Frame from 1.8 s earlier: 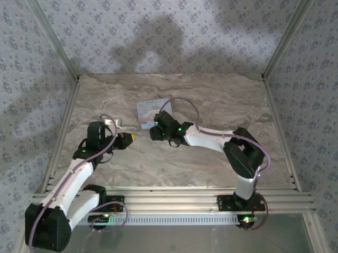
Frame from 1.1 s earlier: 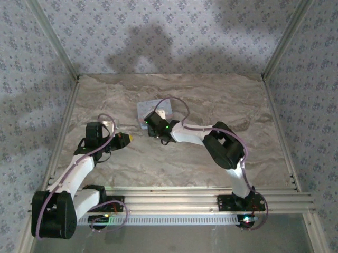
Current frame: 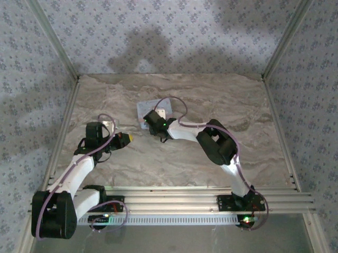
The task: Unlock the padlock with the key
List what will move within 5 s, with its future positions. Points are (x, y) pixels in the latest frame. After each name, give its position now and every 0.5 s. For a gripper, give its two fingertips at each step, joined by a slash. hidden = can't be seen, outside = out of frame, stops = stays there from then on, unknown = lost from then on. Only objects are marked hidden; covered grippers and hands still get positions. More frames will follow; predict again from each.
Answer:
light blue cartoon tin box: (155, 113) (155, 112) (156, 114) (156, 116) (155, 117) (158, 118) stops
small silver key: (133, 137) (133, 137) (143, 139) (153, 142) (156, 137) (157, 135) stops
robot's left gripper: (131, 138)/(131, 138) (131, 138)/(131, 138) (141, 142)/(142, 142) (151, 145)/(151, 145) (155, 139)/(155, 139) (155, 137)/(155, 137) (155, 137)/(155, 137) (157, 135)/(157, 135) stops

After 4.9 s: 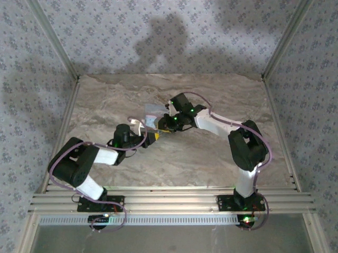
light blue cartoon tin box: (161, 117) (160, 119) (159, 119) (158, 118) (158, 118) (159, 119) (160, 120) (163, 125) stops
small blue padlock: (160, 131) (159, 133) (158, 134) (158, 133) (157, 133) (156, 133) (157, 135) (159, 142) (160, 142) stops
small silver key: (159, 133) (159, 136) (158, 136) (157, 134) (157, 134) (157, 135) (157, 137) (158, 144) (158, 142) (161, 143) (161, 144)
robot's left gripper: (158, 134)/(158, 134) (155, 134)/(156, 134) (157, 137)/(157, 137) (157, 135)/(157, 134) (156, 136)/(156, 136) (156, 134)/(156, 134) (158, 137)/(158, 137) (158, 144)/(158, 144) (157, 142)/(157, 142) (160, 144)/(160, 144) (160, 144)/(160, 144)
robot's right gripper: (158, 129)/(161, 130) (157, 129)/(159, 129) (158, 132)/(160, 133) (158, 130)/(160, 131) (157, 132)/(159, 132) (156, 132)/(158, 132) (158, 133)/(160, 134) (159, 142)/(167, 144) (160, 141)/(169, 144) (164, 140)/(172, 144) (162, 137)/(169, 142)

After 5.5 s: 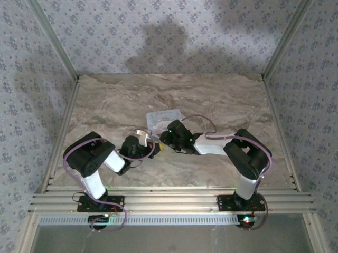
robot's left gripper: (161, 145)/(162, 145) (161, 146)/(161, 146) (153, 143)/(159, 145) (156, 145)/(160, 145) (159, 145)/(161, 145) (160, 145)/(162, 145) (163, 144)/(163, 144) stops

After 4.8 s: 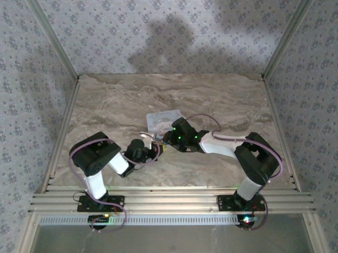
small silver key: (164, 146) (163, 146) (162, 146) (161, 146) (160, 146) (159, 145) (158, 145) hidden hidden hidden (156, 147)
robot's left gripper: (163, 145)/(164, 145) (164, 147)/(164, 147) (163, 147)/(163, 147) (161, 147)/(161, 147) (153, 146)/(157, 146) (156, 147)/(159, 147) (156, 145)/(158, 145) (157, 144)/(158, 144) (158, 146)/(158, 146) (160, 147)/(160, 147) (155, 149)/(155, 149)
robot's right gripper: (165, 139)/(172, 144) (164, 141)/(171, 145) (163, 140)/(169, 144) (163, 141)/(163, 141) (162, 140)/(162, 140) (161, 139)/(161, 139) (161, 139)/(161, 139) (161, 139)/(161, 139) (161, 140)/(161, 140) (162, 141)/(165, 142) (157, 139)/(164, 144)

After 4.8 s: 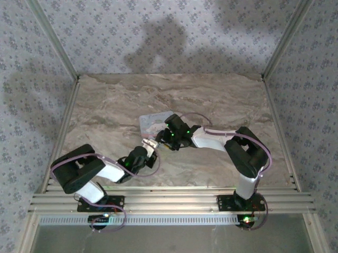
light blue cartoon tin box: (158, 127) (158, 126) (158, 126) (156, 126) (155, 126) (155, 126) (156, 126) (160, 126) (163, 127) stops
small blue padlock: (158, 143) (157, 143) (156, 143) (156, 145) (156, 145) (156, 145) (159, 145) (167, 144) (171, 142) (172, 140) (173, 139)
small silver key: (156, 147) (155, 147) (154, 146) (154, 147) (154, 148) (154, 148) (156, 147) (164, 147) (169, 145) (171, 143) (171, 142)
robot's left gripper: (155, 149)/(155, 149) (154, 147)/(155, 148) (153, 147)/(154, 147) (153, 147)/(153, 148) (153, 148)/(153, 148) (153, 149)/(153, 149) (151, 146)/(155, 149) (145, 143)/(150, 146) stops
robot's right gripper: (158, 140)/(164, 144) (156, 138)/(164, 142) (155, 141)/(162, 145) (155, 143)/(160, 145) (155, 143)/(159, 145) (157, 144)/(157, 144) (159, 144)/(159, 144) (168, 143)/(168, 143) (172, 140)/(172, 140) (173, 139)/(173, 139) (176, 136)/(176, 136)

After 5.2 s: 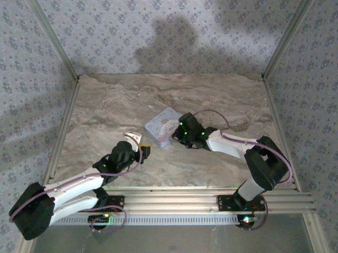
small blue padlock: (173, 138) (180, 134) (188, 129) (205, 121) (210, 109) (208, 104) stops
small silver key: (172, 142) (179, 137) (187, 133) (204, 124) (209, 112) (207, 107) stops
robot's left gripper: (143, 143)/(149, 146) (142, 143)/(149, 146) (133, 139)/(150, 144) (134, 132)/(151, 135) (141, 123)/(158, 126) (141, 124)/(158, 127) (134, 122)/(151, 125) (116, 118)/(134, 120) (98, 125)/(117, 125) (97, 123)/(115, 123) (97, 120)/(115, 119)
robot's right gripper: (175, 136)/(175, 136) (176, 136)/(176, 136) (188, 125)/(188, 125) (211, 125)/(211, 125) (211, 100)/(211, 100) (206, 103)/(210, 104) (203, 104)/(211, 104) (212, 115)/(228, 115) (231, 129)/(250, 132) (229, 125)/(247, 128) (230, 117)/(249, 120)

